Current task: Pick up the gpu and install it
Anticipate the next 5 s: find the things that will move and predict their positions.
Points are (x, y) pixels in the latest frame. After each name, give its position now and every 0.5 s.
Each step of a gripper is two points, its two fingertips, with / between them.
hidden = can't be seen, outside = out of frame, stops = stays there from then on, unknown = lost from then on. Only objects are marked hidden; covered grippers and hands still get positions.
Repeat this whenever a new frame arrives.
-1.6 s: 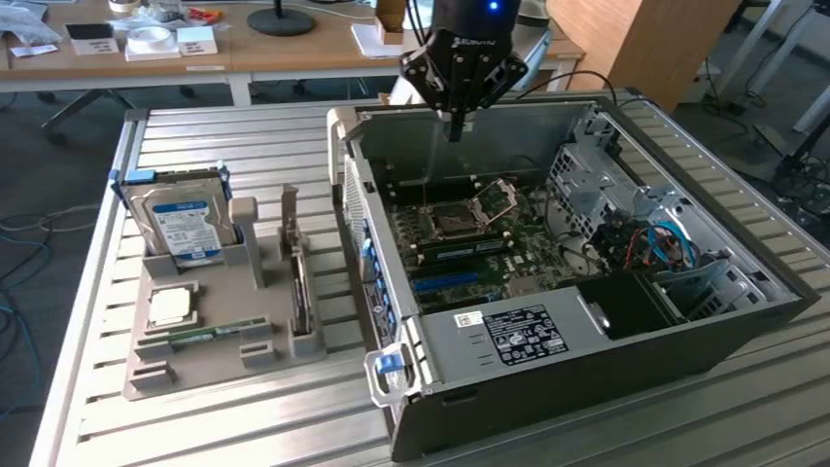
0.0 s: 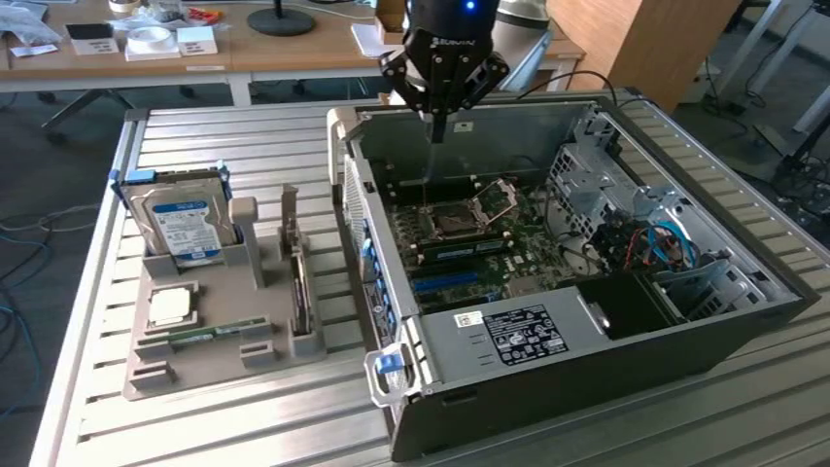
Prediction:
gripper: (433, 140)/(432, 140) (424, 140)/(424, 140) (414, 141)/(413, 141) (403, 142)/(402, 142) (391, 143)/(390, 143) (378, 144)/(377, 144) (365, 145)/(365, 145) (352, 146)/(351, 146) (338, 147)/(337, 147) (324, 148)/(324, 148) (311, 149)/(311, 149)

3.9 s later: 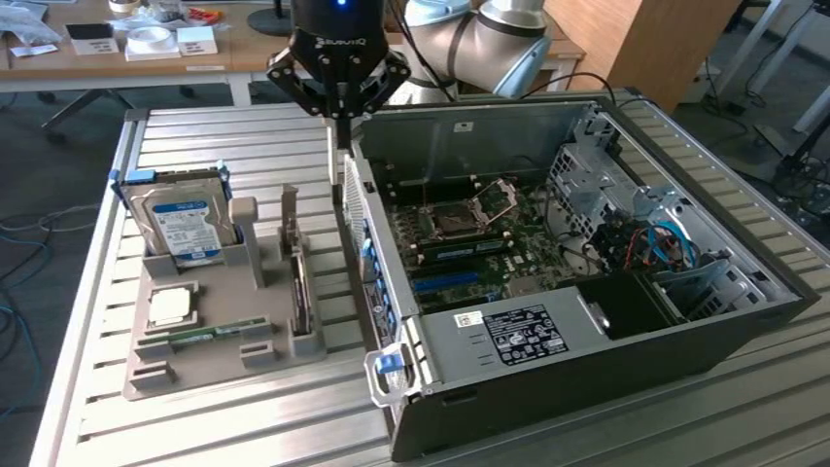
gripper: (340, 147)/(340, 147) (327, 148)/(327, 148) (314, 149)/(313, 149) (303, 150)/(302, 150) (294, 151)/(293, 151) (286, 151)/(286, 151) (281, 152)/(281, 152) (281, 152)/(280, 152) (281, 155)/(280, 155) (282, 160)/(281, 160) (283, 166)/(282, 166)

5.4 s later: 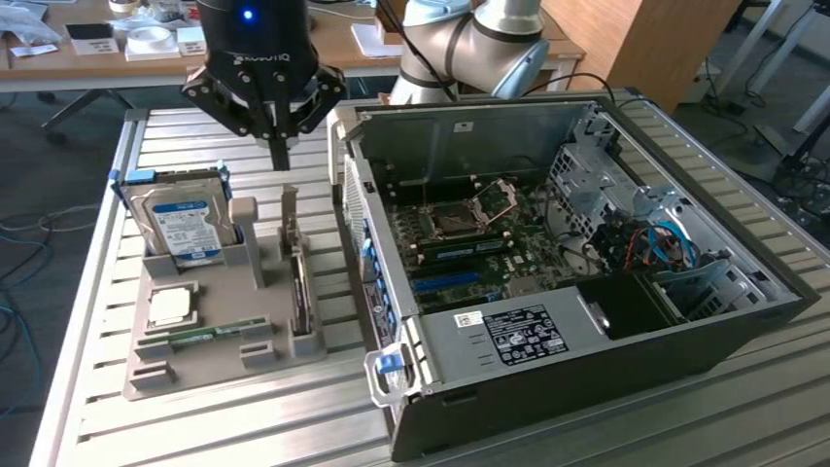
gripper: (283, 170)/(282, 170) (284, 174)/(283, 174) (284, 179)/(284, 179) (283, 183)/(283, 183) (280, 186)/(279, 186) (278, 188)/(278, 188) (278, 188)/(278, 188) (278, 188)/(278, 188) (281, 188)/(276, 188) (292, 187)/(264, 188) (296, 186)/(260, 188)

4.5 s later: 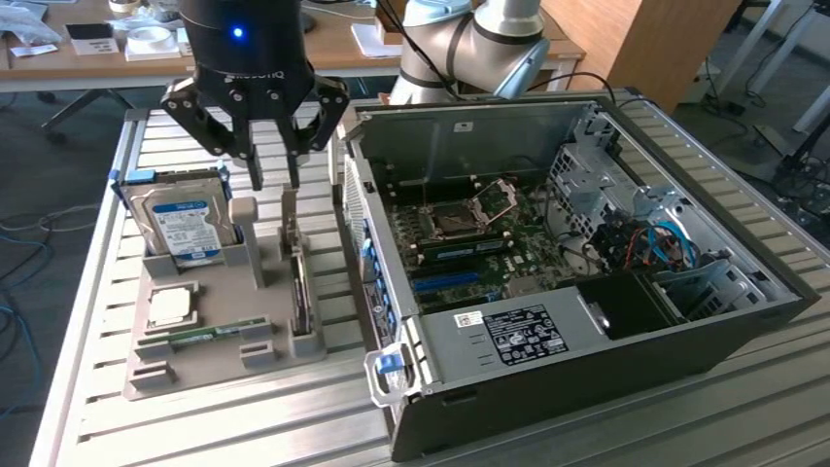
gripper: (292, 187)/(264, 188) (296, 186)/(260, 188) (296, 187)/(260, 189) (296, 188)/(261, 190) (296, 187)/(261, 190) (296, 186)/(260, 189) (296, 186)/(260, 189) (296, 186)/(260, 189) (294, 189)/(259, 191) (294, 196)/(259, 198) (294, 202)/(259, 204)

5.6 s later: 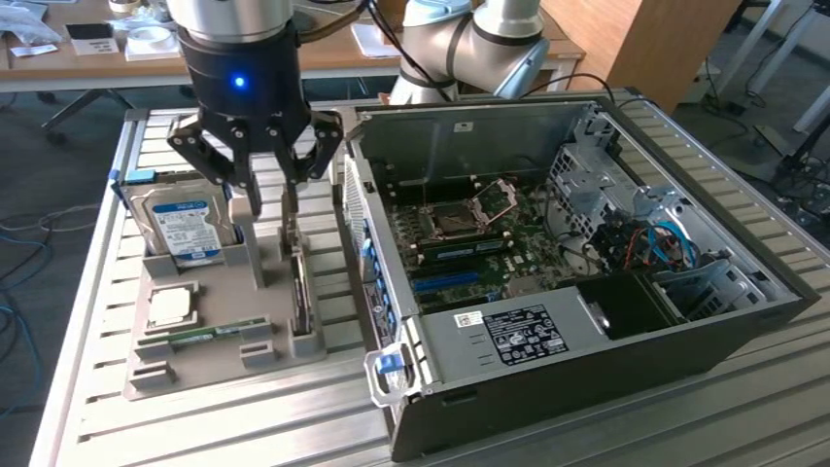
gripper: (294, 210)/(260, 212) (295, 216)/(261, 219) (295, 219)/(262, 221) (296, 224)/(263, 227) (297, 227)/(264, 229) (298, 230)/(266, 232) (300, 230)/(268, 232) (301, 233)/(269, 236) (301, 239)/(270, 241) (302, 243)/(271, 246) (303, 247)/(272, 250)

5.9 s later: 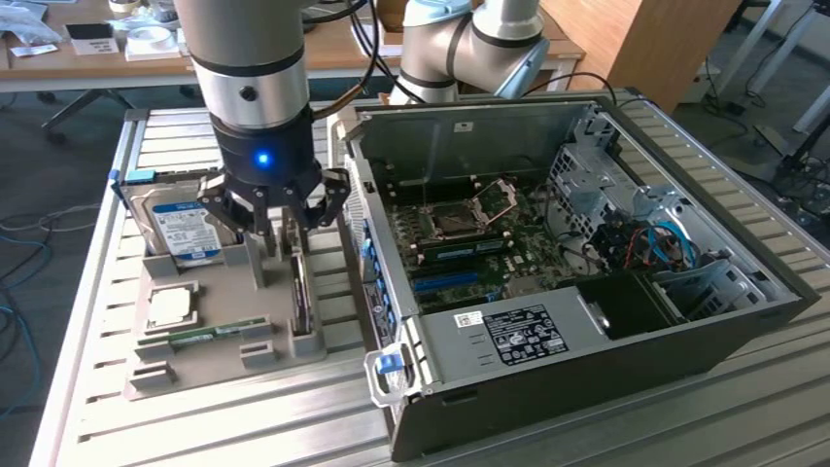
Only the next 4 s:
gripper: (305, 249)/(275, 252) (306, 251)/(276, 254) (306, 256)/(277, 259) (307, 260)/(278, 263) (308, 262)/(279, 265) (309, 264)/(281, 266) (311, 267)/(282, 269) stops

